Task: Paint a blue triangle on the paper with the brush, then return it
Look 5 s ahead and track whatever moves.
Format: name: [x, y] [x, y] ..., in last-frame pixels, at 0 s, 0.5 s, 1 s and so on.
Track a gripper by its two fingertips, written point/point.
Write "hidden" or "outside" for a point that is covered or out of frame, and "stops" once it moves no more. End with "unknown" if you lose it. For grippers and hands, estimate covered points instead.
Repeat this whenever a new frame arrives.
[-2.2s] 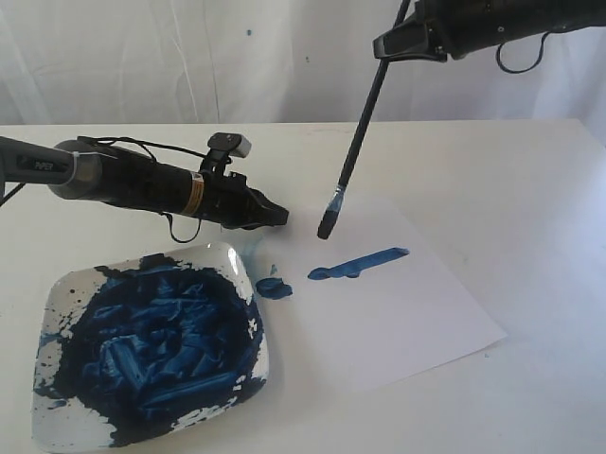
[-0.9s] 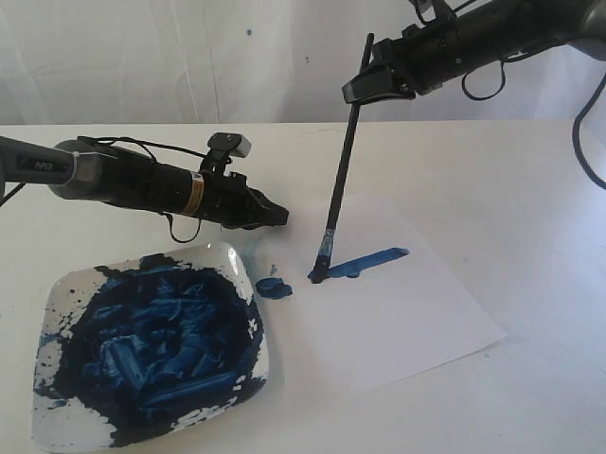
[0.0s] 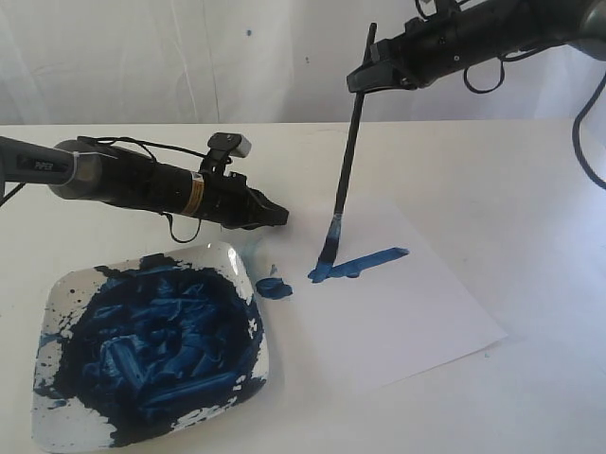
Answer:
black paintbrush: [349, 151] [359, 132] [368, 115] [378, 108] [400, 114] [409, 131] [399, 138] [389, 144] [376, 145] [361, 134] [351, 122]
robot's right gripper: [349, 86]/[354, 86] [356, 70]/[361, 70] [366, 56]/[372, 55] [371, 31]/[377, 31] [390, 47]/[396, 47] [390, 72]/[395, 71] [380, 70]/[385, 70] [375, 82]/[380, 82] [353, 82]/[358, 81] [341, 74]/[346, 73] [326, 57]/[332, 55]

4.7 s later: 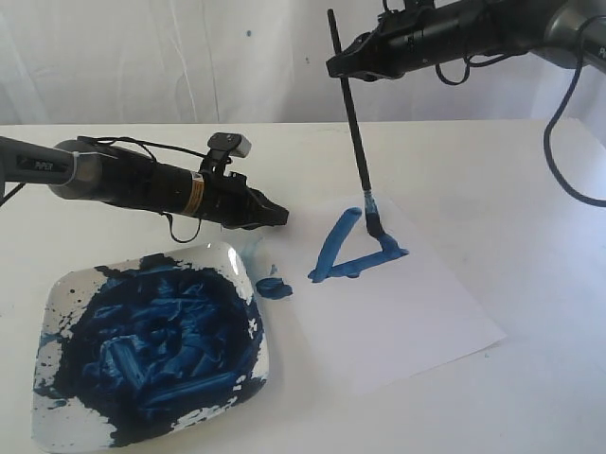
black paintbrush: [354, 130] [348, 115] [345, 101] [343, 96] [343, 100] [342, 104] [341, 107] [332, 111] [309, 123] [294, 129] [279, 151]
robot's left gripper: [287, 218]/[288, 218] [287, 218]/[288, 218] [287, 218]/[288, 218] [287, 218]/[288, 218] [287, 218]/[288, 218] [287, 218]/[288, 218] [253, 158]/[255, 158] [114, 23]/[116, 22] outside outside outside
robot's right gripper: [329, 68]/[334, 66] [326, 52]/[331, 50] [324, 44]/[330, 43] outside outside [319, 6]/[324, 8] [318, 7]/[323, 9] [310, 11]/[315, 13] [297, 26]/[300, 30] [295, 40]/[297, 45] [281, 65]/[284, 70]

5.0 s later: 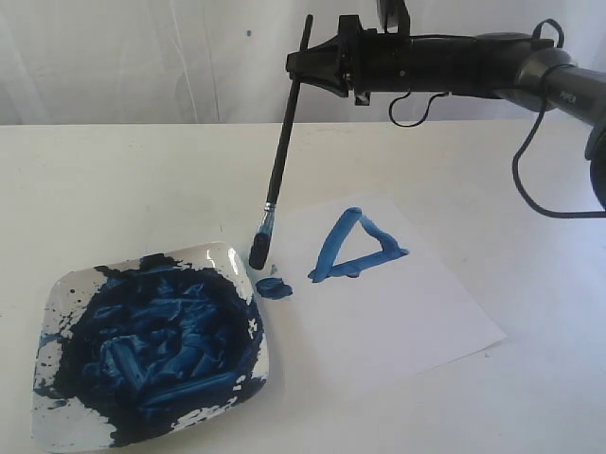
black paintbrush: [282, 149] [233, 177] [205, 214] [189, 236] [192, 241] [195, 253] [190, 262] [194, 265] [196, 268] [196, 269] [191, 271]
robot's right gripper: [283, 64]/[285, 69] [229, 88]/[232, 93] [181, 112]/[185, 116] [181, 154]/[186, 158] [193, 156]/[197, 160] [194, 178]/[199, 182] [195, 184]/[200, 189] [201, 186]/[206, 190] [201, 199]/[206, 204] [200, 199]/[206, 204] [193, 201]/[216, 217]

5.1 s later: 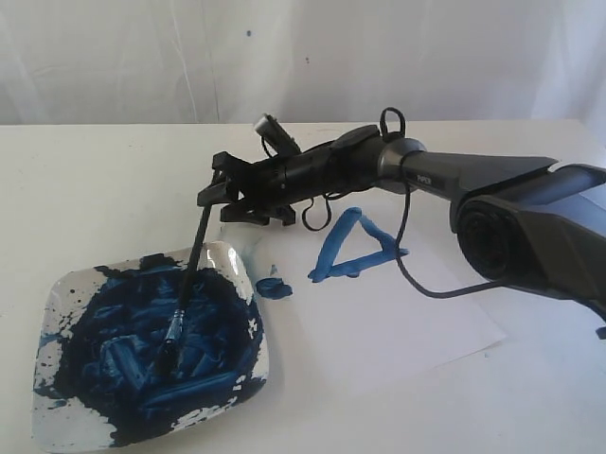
robot's right gripper: [195, 201]/[218, 216] [257, 170]/[274, 180] [331, 132]/[332, 132] outside outside outside outside outside outside outside outside

